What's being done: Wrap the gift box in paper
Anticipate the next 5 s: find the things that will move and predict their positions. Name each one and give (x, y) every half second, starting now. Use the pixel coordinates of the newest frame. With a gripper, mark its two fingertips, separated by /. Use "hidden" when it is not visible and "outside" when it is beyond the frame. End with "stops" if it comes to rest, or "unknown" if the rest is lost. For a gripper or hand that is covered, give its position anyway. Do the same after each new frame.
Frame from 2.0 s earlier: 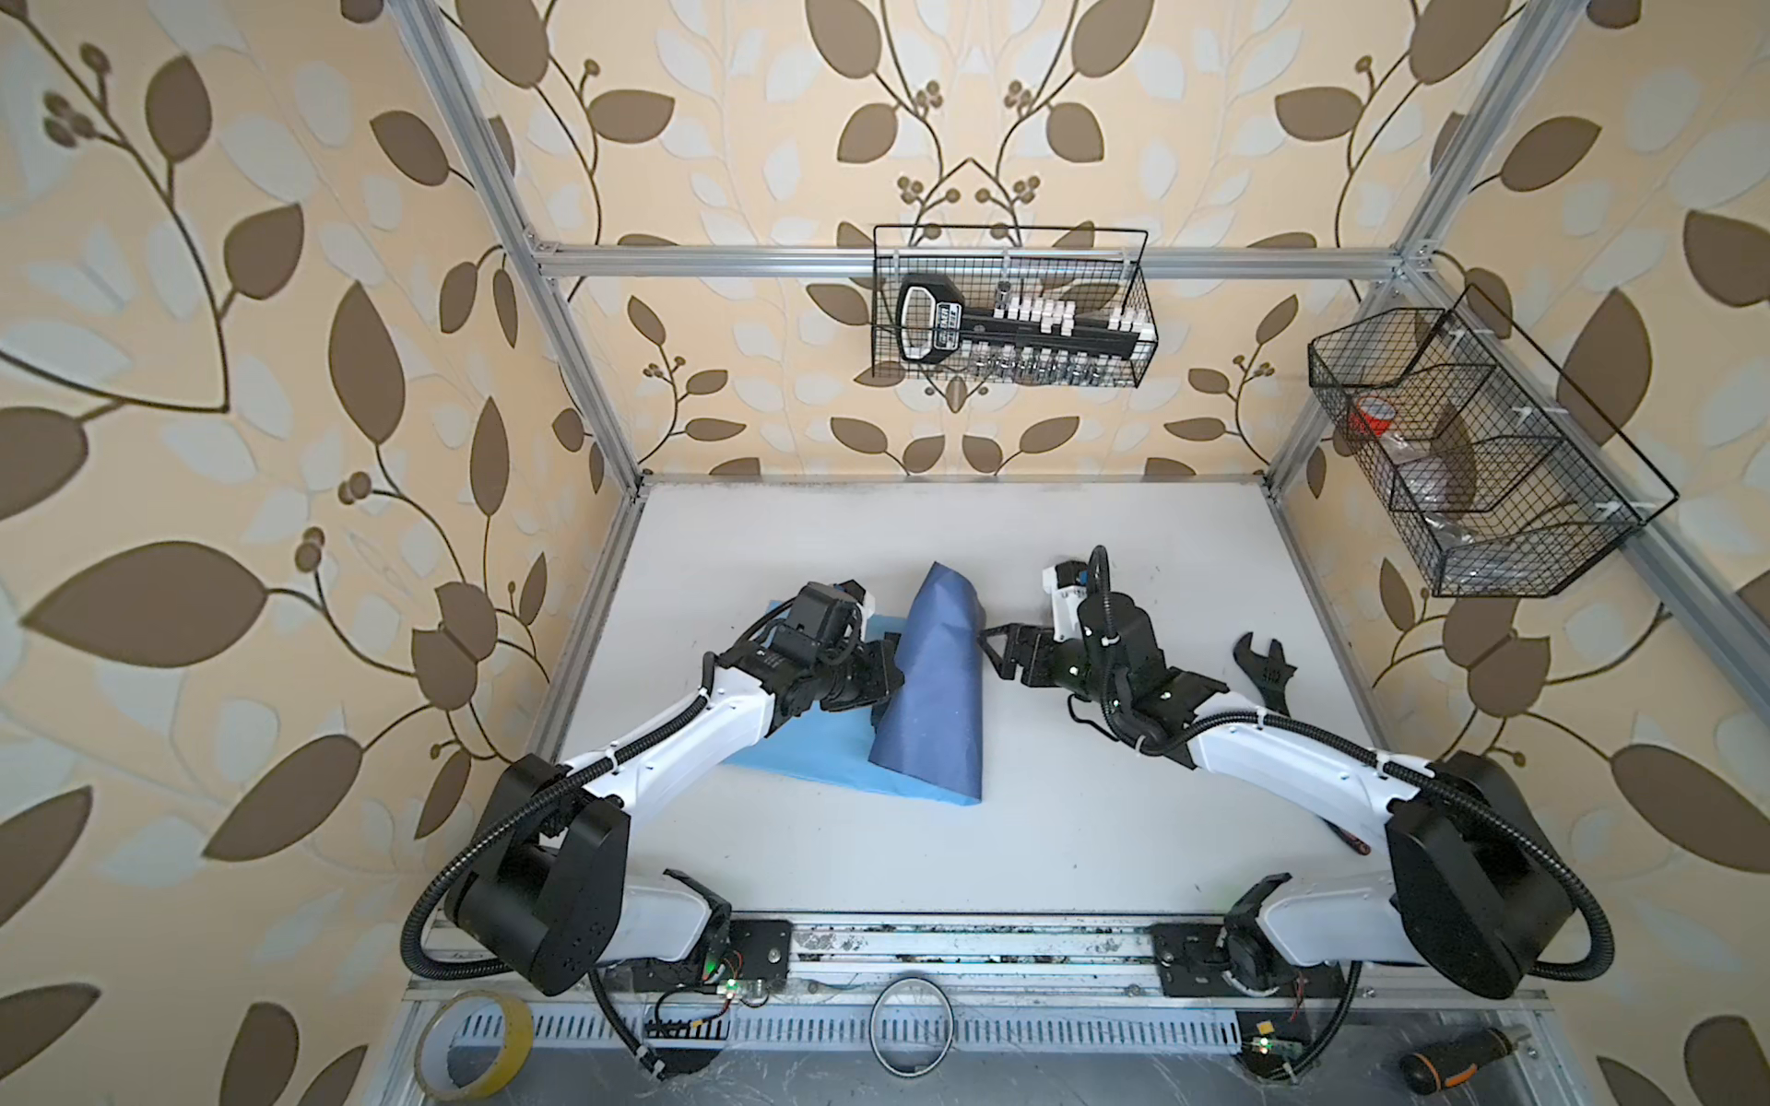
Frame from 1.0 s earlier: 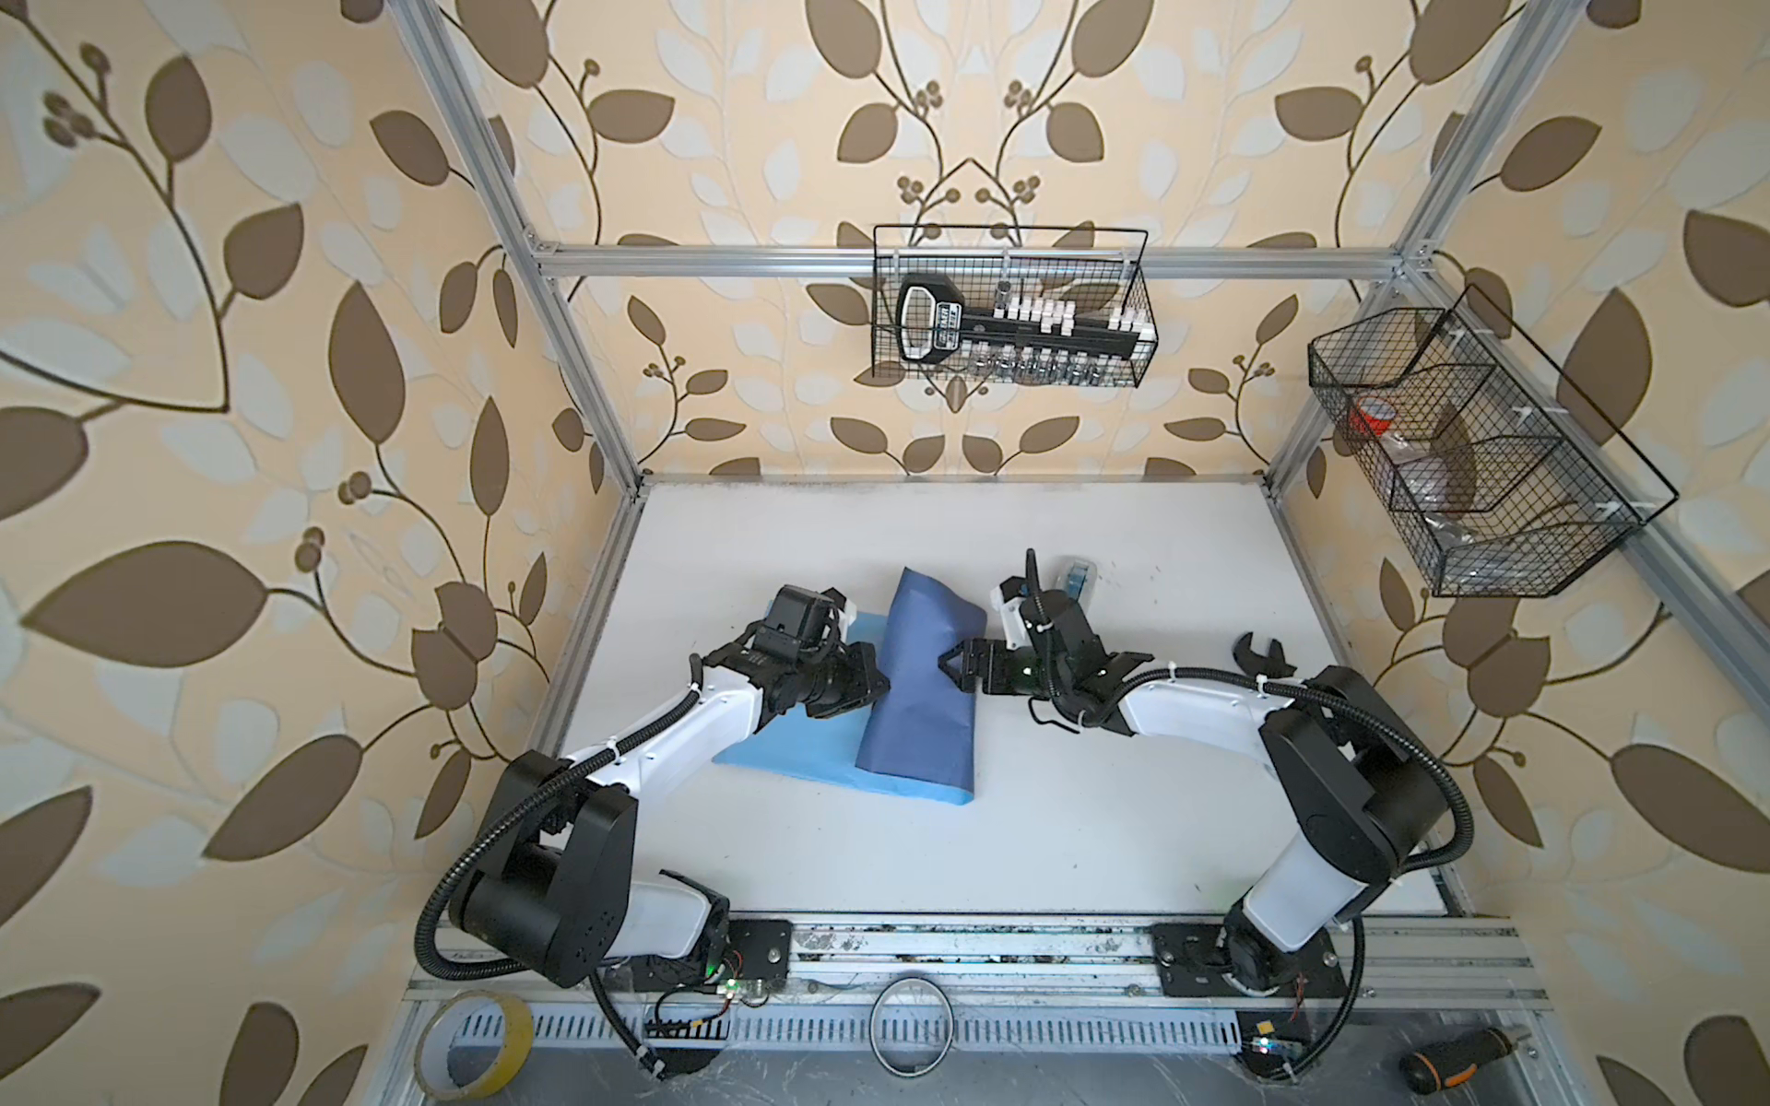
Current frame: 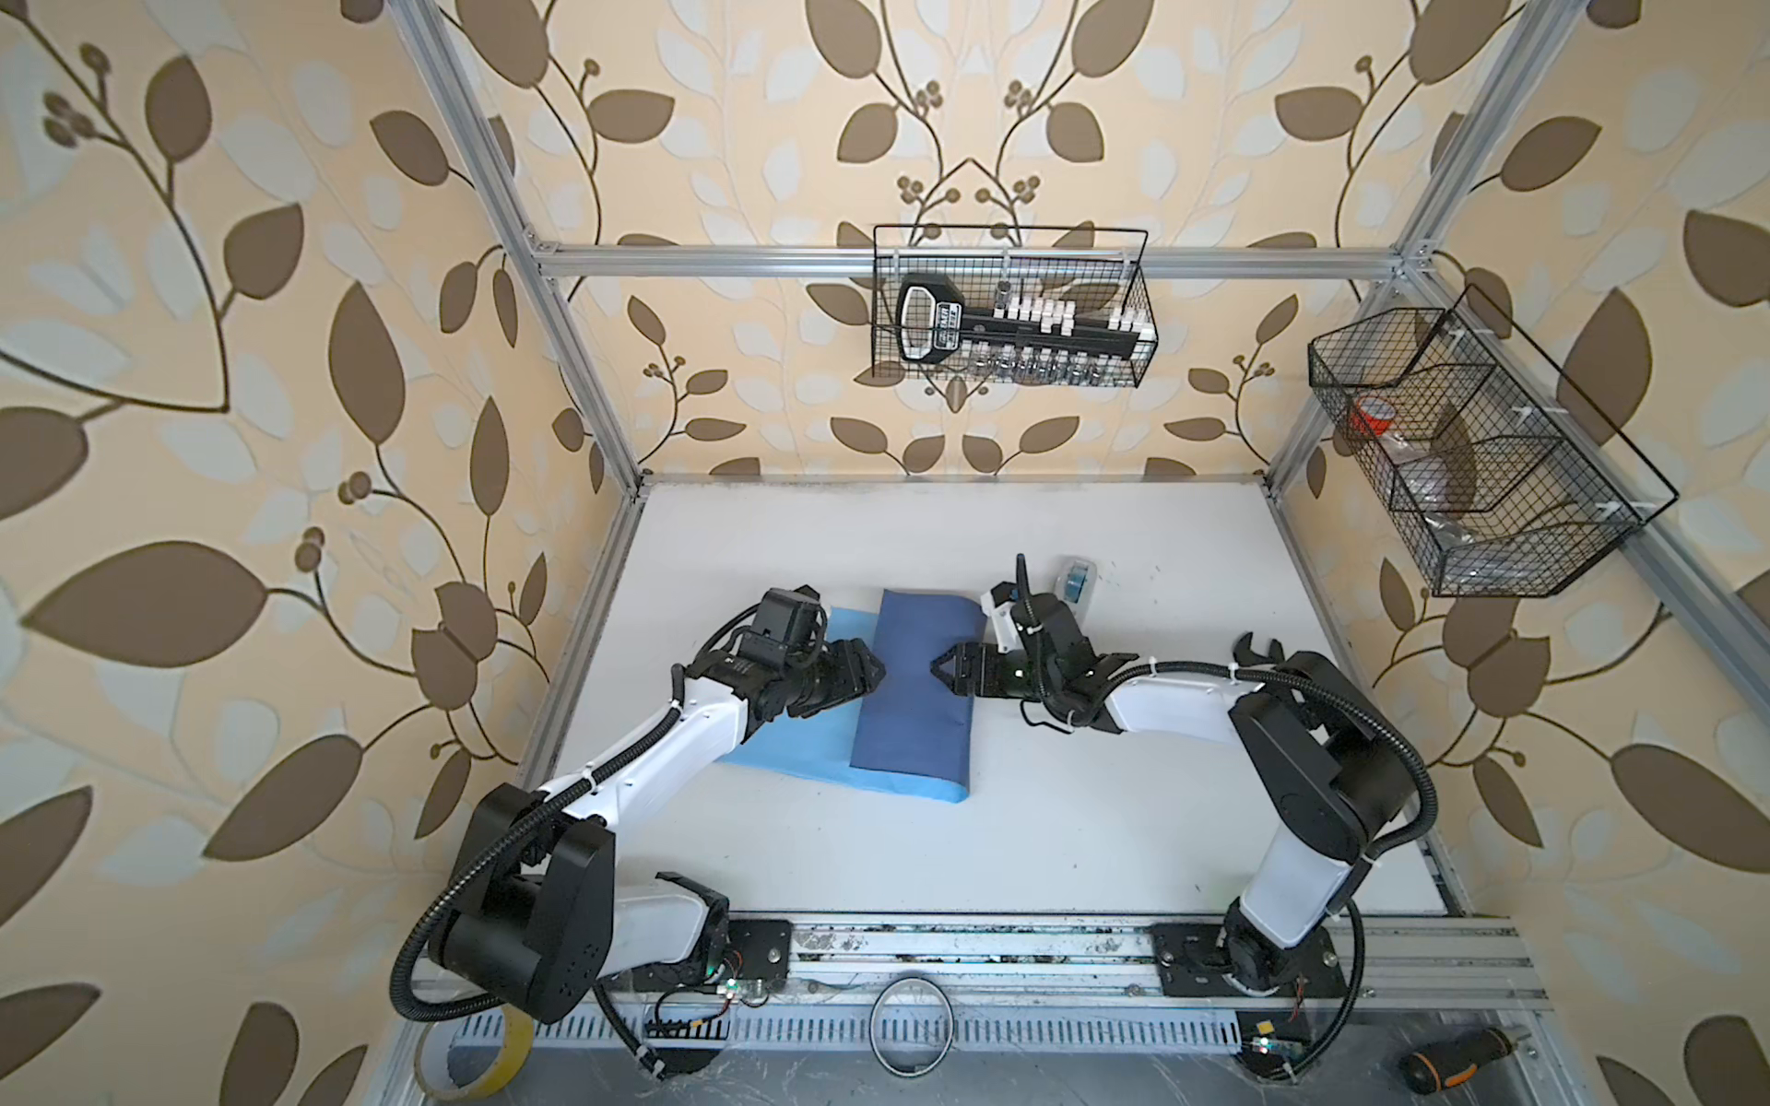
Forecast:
blue wrapping paper: (871, 708) (871, 708) (890, 714) (910, 719) (917, 721) stops
left gripper: (885, 675)/(882, 664) (900, 675)/(895, 664) (920, 685)/(915, 674) (936, 695)/(931, 684) stops
right gripper: (929, 666)/(954, 691) (929, 666)/(954, 691) (944, 669)/(970, 694) (962, 672)/(989, 697) (978, 674)/(1004, 699) (986, 678)/(1012, 702) (985, 681)/(1011, 702) (980, 651)/(1005, 671) (981, 634)/(1006, 653) (995, 662)/(1021, 681) (1005, 681)/(1033, 701)

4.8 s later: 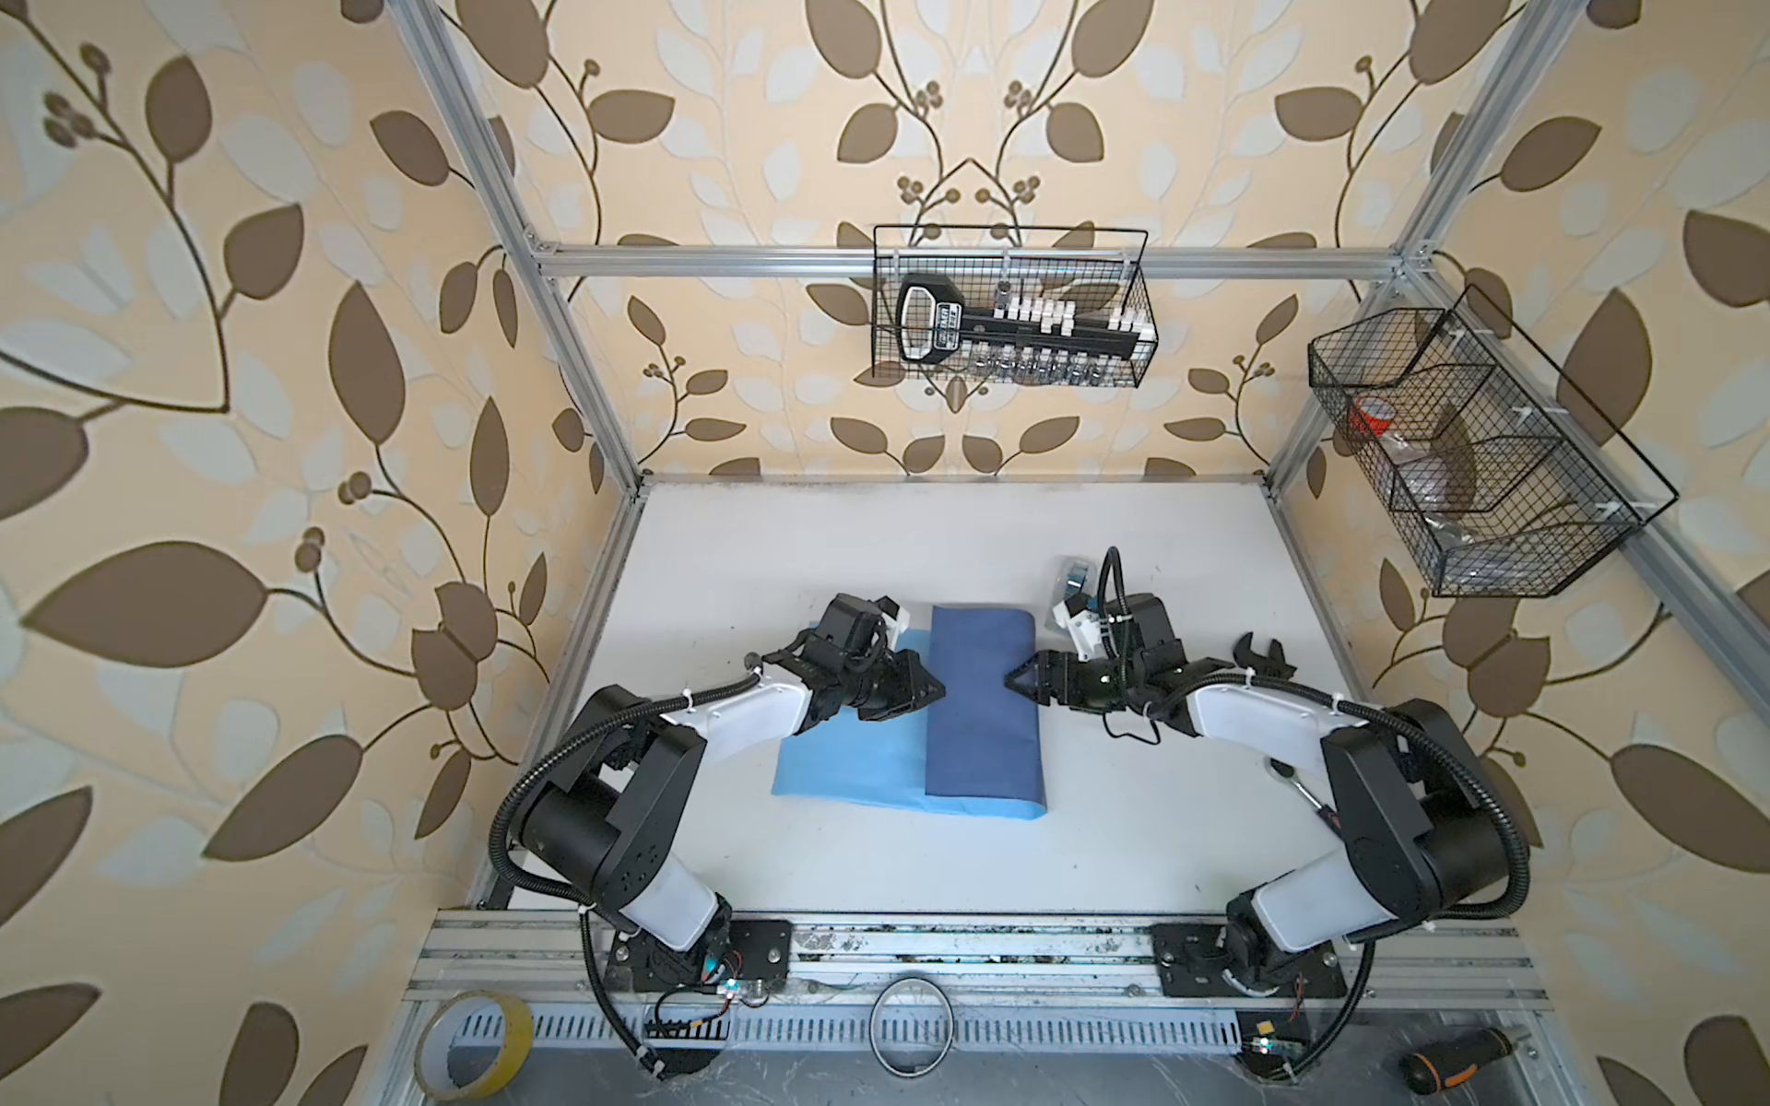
left gripper: (949, 694)/(943, 683) (949, 692)/(943, 681) (909, 688)/(907, 675) (839, 703)/(839, 687) (825, 738)/(820, 724) (832, 733)/(829, 719) (840, 702)/(839, 688) (840, 681)/(836, 669) (838, 678)/(834, 666) stops

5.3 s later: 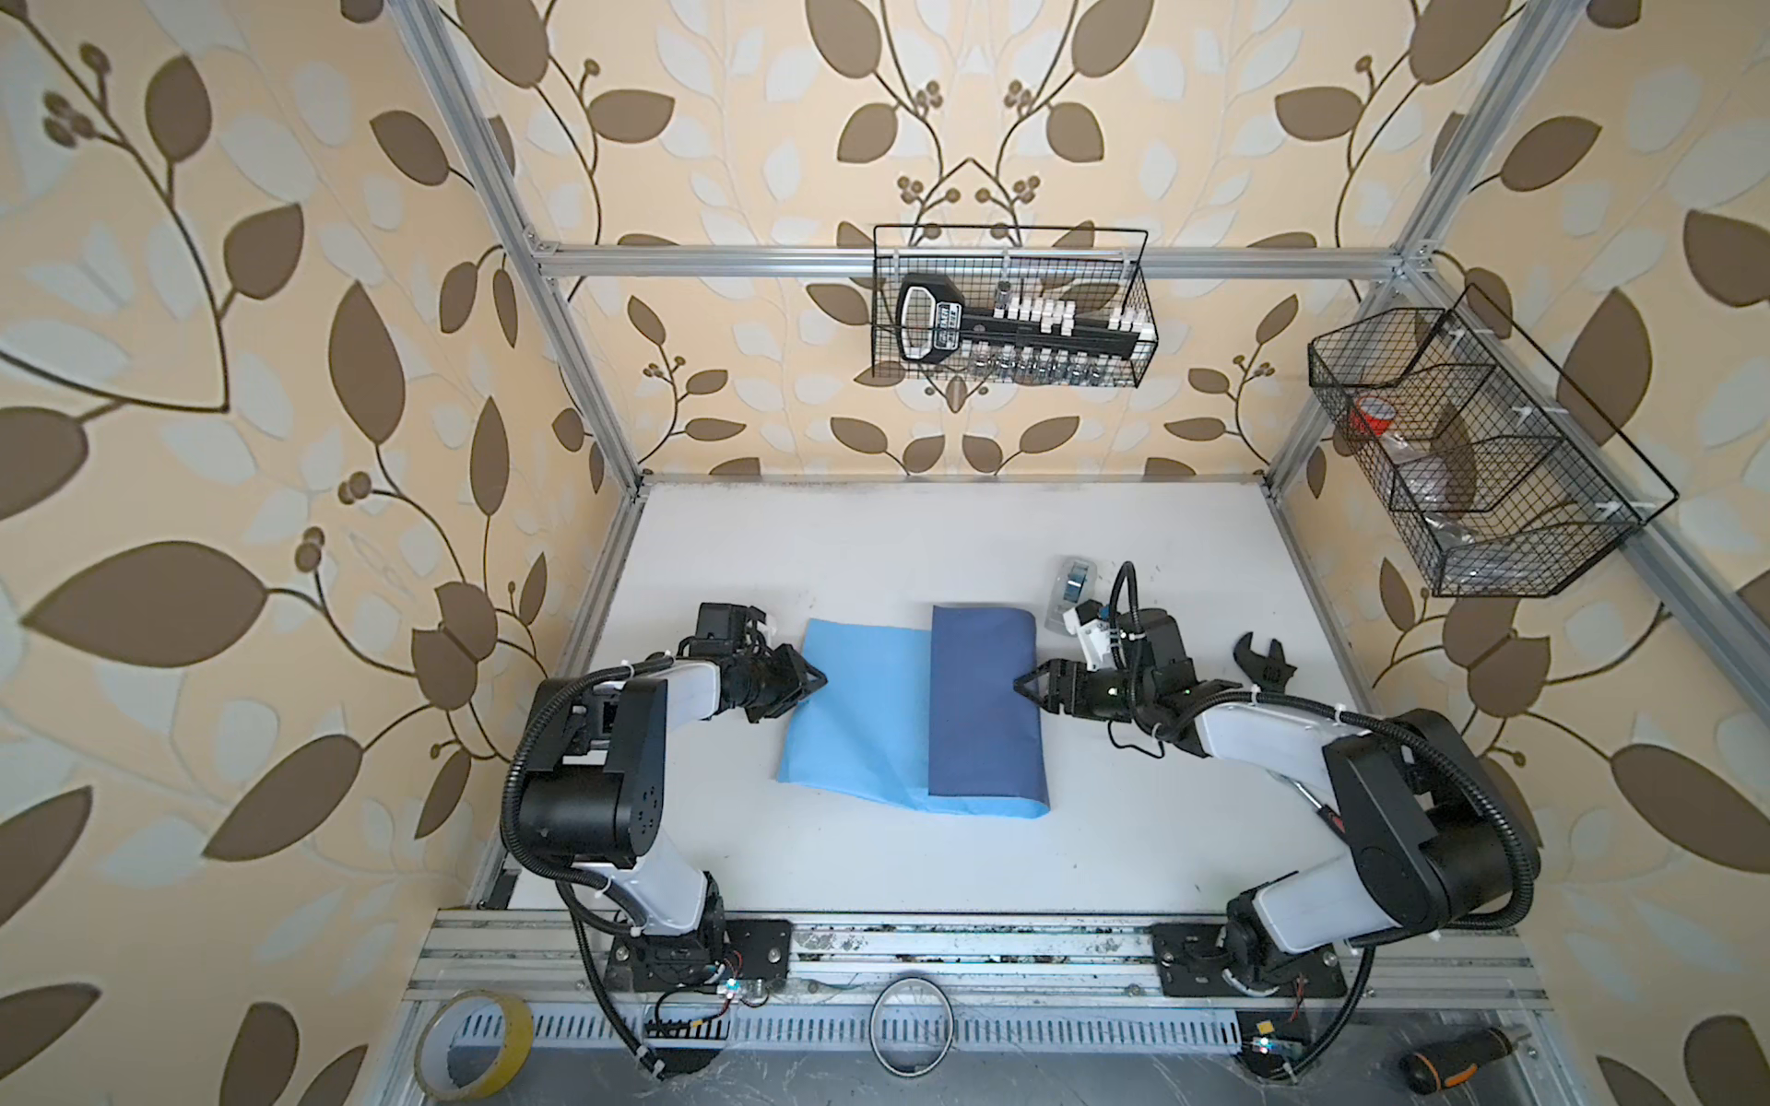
blue wrapping paper: (918, 711) (918, 711) (918, 711) (918, 708) (918, 708) (932, 708) (949, 708) (964, 710) stops
left gripper: (827, 683)/(824, 672) (838, 677)/(835, 666) (846, 666)/(844, 658) (840, 671)/(837, 663) (838, 677)/(835, 669) (860, 669)/(857, 661) (902, 666)/(899, 658) (933, 673)/(930, 665) (954, 683)/(951, 675) (967, 687)/(964, 679) (978, 689)/(976, 681)

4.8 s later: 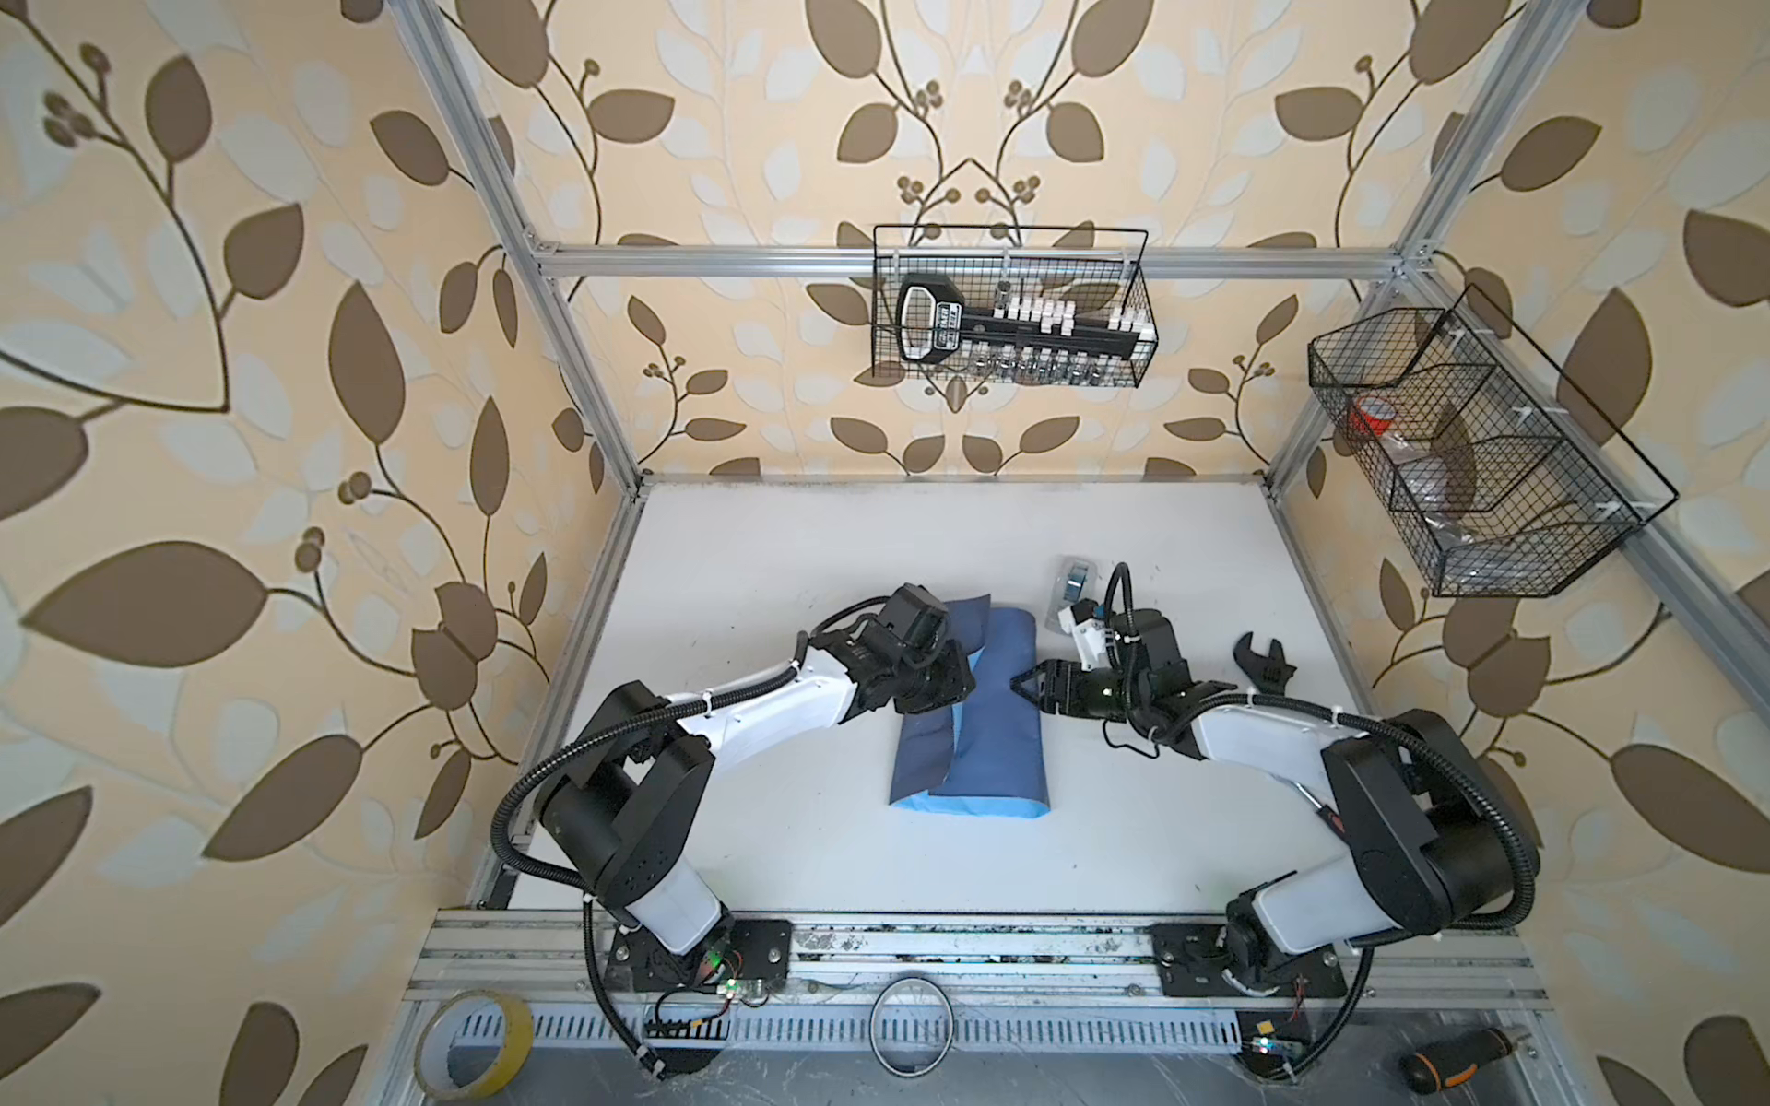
left gripper: (973, 688)/(971, 680) (985, 691)/(985, 682) (1001, 678)/(998, 670) (1008, 681)/(1006, 673) (1012, 681)/(1009, 672) (1007, 684)/(1004, 674) (999, 689)/(1000, 673) (997, 690)/(1002, 672) (1007, 686)/(1014, 670) (1016, 679)/(1031, 662) (1016, 679)/(1034, 661)
right gripper: (1009, 683)/(1040, 708) (1009, 683)/(1040, 708) (1009, 683)/(1040, 708) (1009, 683)/(1040, 708) (1009, 683)/(1040, 708) (1009, 683)/(1040, 708) (1009, 683)/(1040, 708) (1013, 680)/(1042, 705) (1030, 661)/(1057, 690) (1043, 664)/(1069, 695) (1029, 676)/(1054, 702)

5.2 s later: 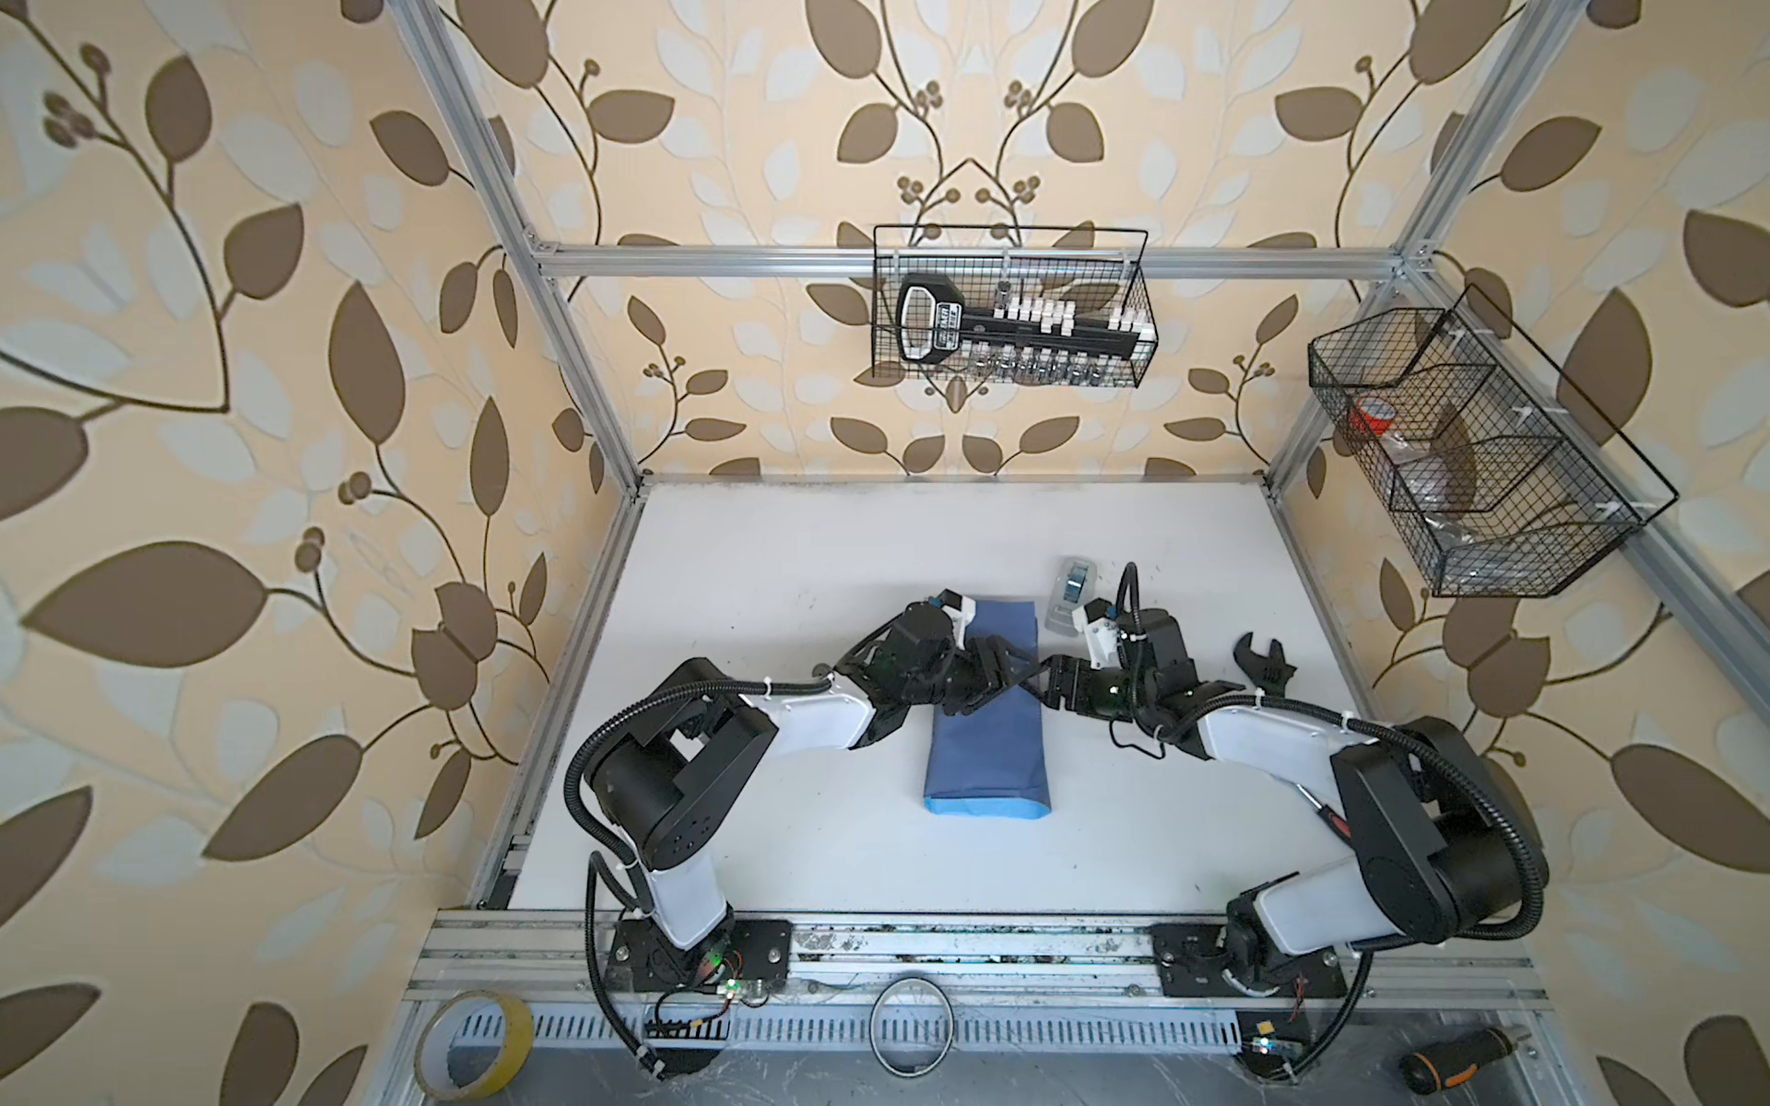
blue wrapping paper: (985, 711) (986, 709) (987, 708) (988, 708) (990, 710) (986, 711) (968, 713) (962, 713) (940, 694) stops
left gripper: (1015, 680)/(1034, 661) (985, 676)/(997, 656) (949, 676)/(950, 653) (968, 688)/(957, 661) (970, 688)/(959, 663) (966, 693)/(953, 668) (957, 700)/(946, 675) (951, 694)/(940, 669) (935, 675)/(924, 653) stops
right gripper: (1021, 680)/(1045, 705) (1023, 679)/(1048, 705) (1023, 677)/(1048, 705) (1022, 677)/(1047, 705) (1016, 677)/(1044, 705) (1002, 684)/(1029, 709) (976, 683)/(1007, 711) (971, 680)/(1001, 708) (951, 666)/(982, 694) (1014, 620)/(1039, 646) (1070, 581)/(1092, 606)

